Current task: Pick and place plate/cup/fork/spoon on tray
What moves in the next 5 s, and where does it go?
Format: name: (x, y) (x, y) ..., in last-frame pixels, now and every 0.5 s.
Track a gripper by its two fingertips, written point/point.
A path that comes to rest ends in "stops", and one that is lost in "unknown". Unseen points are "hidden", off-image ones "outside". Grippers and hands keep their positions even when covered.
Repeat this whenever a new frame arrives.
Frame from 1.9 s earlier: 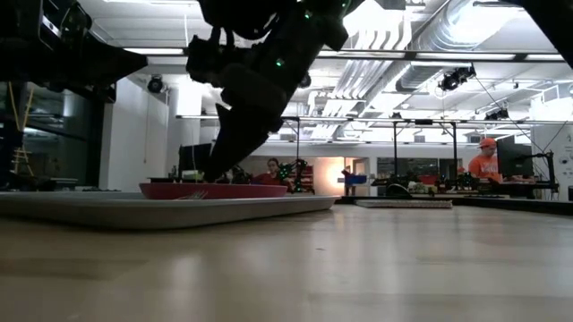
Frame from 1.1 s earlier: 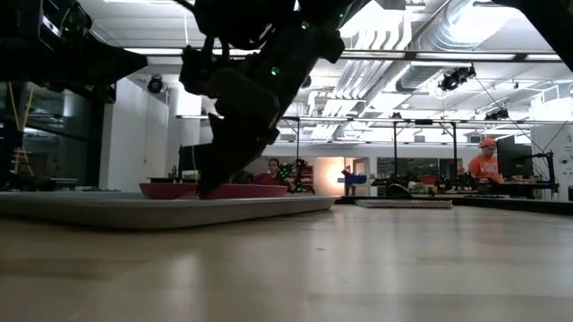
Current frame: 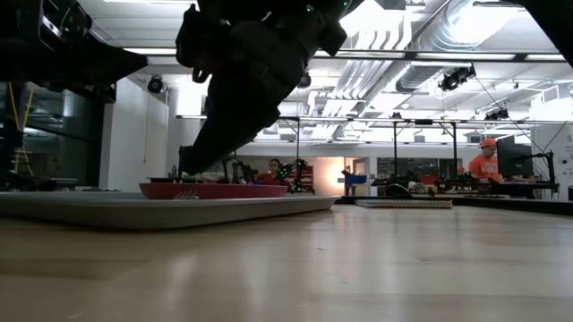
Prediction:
metal fork: (186, 196) (186, 196) (188, 196) (189, 196) (189, 196) (189, 196) (189, 196) (189, 196) (188, 196) (180, 196) (173, 196)
right gripper: (184, 172)/(193, 174) (179, 193)/(186, 194) (162, 186)/(170, 187) (173, 185)/(180, 187) (191, 186)/(197, 188) (196, 183)/(201, 184) (193, 183)/(198, 183) (192, 183)/(199, 184) (188, 188)/(194, 189) (176, 191)/(182, 192) (174, 186)/(180, 187)

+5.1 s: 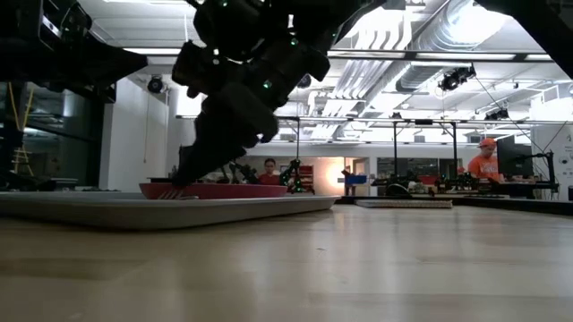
metal fork: (172, 196) (172, 196) (167, 196) (161, 196) stops
right gripper: (174, 185)/(180, 186) (177, 183)/(183, 184) (178, 182)/(185, 184) (180, 182)/(186, 184) (265, 178)/(271, 179) (372, 172)/(376, 172) (301, 69)/(306, 70) outside outside outside outside

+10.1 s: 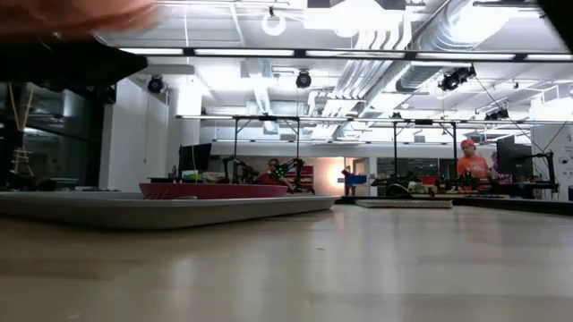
textured orange cup: (73, 11) (161, 47) (248, 83) (306, 111) (319, 129) (330, 150) (327, 151) (323, 152) (321, 153) (316, 154) (306, 155)
right gripper: outside outside outside (316, 91)/(318, 88) (325, 106)/(327, 103) (336, 125)/(338, 122) (331, 125)/(333, 122) (325, 125)/(328, 122) (323, 126)/(325, 123) (318, 125)/(320, 123) (310, 124)/(312, 122)

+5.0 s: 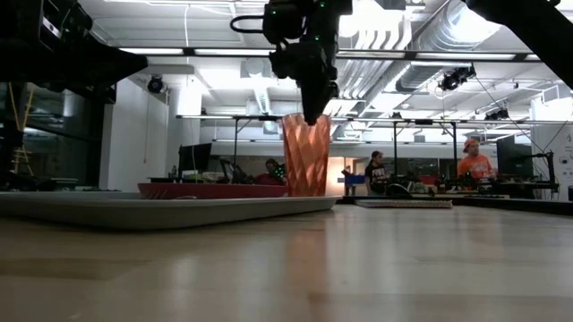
right gripper: (310, 124)/(312, 122) (305, 118)/(309, 117) (297, 67)/(302, 64) outside outside outside outside outside (385, 1)/(391, 11) (410, 20)/(409, 34) (427, 30)/(424, 43)

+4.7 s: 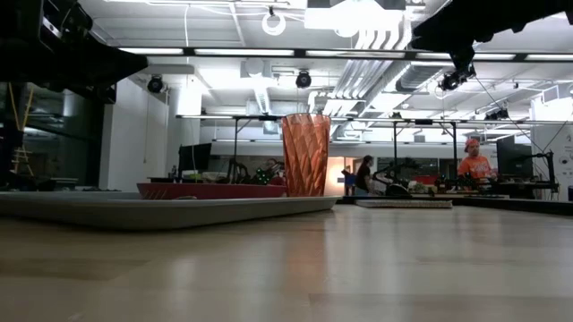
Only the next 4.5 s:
right gripper: (413, 32)/(412, 46) (436, 29)/(432, 42) (438, 38)/(433, 51) (440, 46)/(434, 59) (440, 47)/(434, 61) (443, 53)/(436, 67) (444, 78)/(438, 90) (445, 102)/(439, 113) (446, 109)/(440, 119) (445, 90)/(440, 100)

